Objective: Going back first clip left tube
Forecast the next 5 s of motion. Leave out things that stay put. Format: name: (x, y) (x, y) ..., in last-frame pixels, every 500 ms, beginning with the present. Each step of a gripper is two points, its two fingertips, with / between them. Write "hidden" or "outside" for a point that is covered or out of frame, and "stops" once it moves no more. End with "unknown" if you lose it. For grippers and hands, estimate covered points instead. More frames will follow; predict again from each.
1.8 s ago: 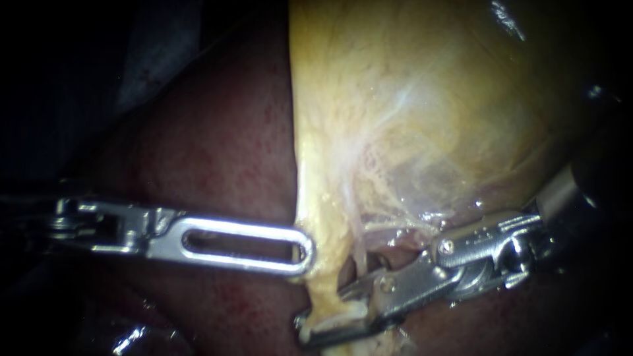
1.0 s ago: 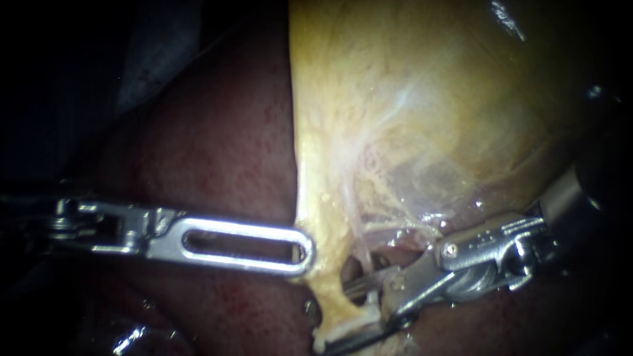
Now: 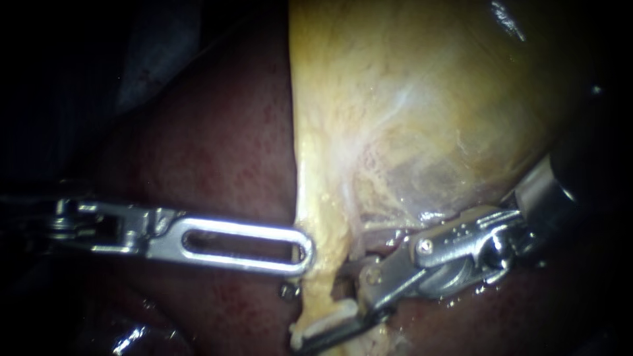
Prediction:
white surgical clip: (324, 321) (314, 331) (335, 319) (341, 312) (340, 312) (333, 325) (337, 329) (345, 327) (339, 319) (326, 317) (324, 321)
right gripper: (296, 348)/(282, 291) (288, 354)/(273, 301) (309, 349)/(296, 288) (314, 342)/(298, 282) (312, 340)/(299, 279) (306, 347)/(297, 289) (311, 352)/(303, 294) (319, 352)/(308, 294) (312, 346)/(299, 286) (298, 342)/(286, 283) (296, 346)/(283, 288)

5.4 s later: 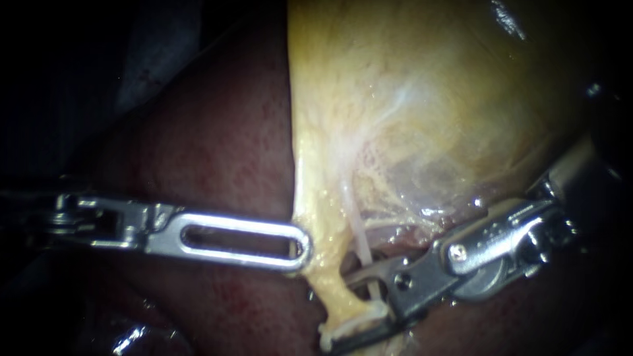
white surgical clip: (353, 323) (344, 313) (323, 323) (322, 324) (321, 325) (320, 326) (316, 326) (307, 324) (302, 311) (311, 296) (314, 293)
yellowish cystic duct tube: (327, 275) (325, 273) (320, 274) (320, 274) (320, 275) (320, 275) (319, 275) (317, 275) (317, 270) (318, 262) (314, 255)
thin pale artery tube: (365, 254) (363, 249) (358, 252) (358, 253) (358, 253) (358, 253) (356, 252) (353, 251) (354, 245) (360, 234) (362, 225)
left gripper: (312, 246)/(306, 252) (312, 246)/(306, 252) (314, 246)/(308, 252) (314, 247)/(308, 253) (314, 247)/(308, 253) (314, 247)/(308, 253) (314, 247)/(308, 253) (314, 247)/(308, 253) (315, 245)/(310, 251) (317, 229)/(311, 236) (311, 202)/(305, 210)
right gripper: (326, 351)/(311, 293) (317, 341)/(302, 285) (295, 348)/(279, 297) (294, 348)/(279, 292) (293, 349)/(280, 288) (292, 349)/(279, 285) (288, 348)/(275, 285) (280, 346)/(267, 284) (274, 335)/(267, 272) (282, 321)/(280, 259) (287, 316)/(274, 257)

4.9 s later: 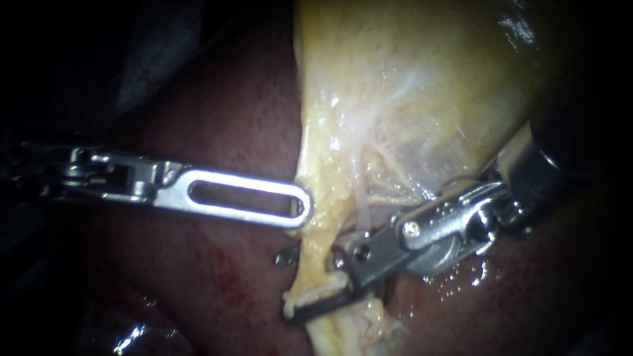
white surgical clip: (315, 294) (311, 290) (282, 289) (310, 295) (303, 295) (296, 283) (313, 283) (322, 287) stops
yellowish cystic duct tube: (315, 256) (308, 252) (291, 252) (306, 255) (302, 255) (297, 252) (310, 252) (312, 253) stops
thin pale artery tube: (364, 226) (356, 220) (351, 219) (355, 223) (353, 222) (352, 221) (358, 221) stops
left gripper: (314, 205)/(308, 213) (300, 193)/(294, 200) (299, 194)/(293, 201) (296, 191)/(291, 197) (298, 189)/(292, 196) (300, 191)/(294, 198) stops
right gripper: (288, 317)/(275, 258) (283, 312)/(270, 252) (254, 311)/(243, 252) (281, 319)/(271, 265) (271, 319)/(264, 255) (231, 326)/(228, 261) (252, 328)/(248, 258) (297, 323)/(294, 252) (350, 301)/(340, 227) (406, 273)/(386, 197) (437, 248)/(417, 170)

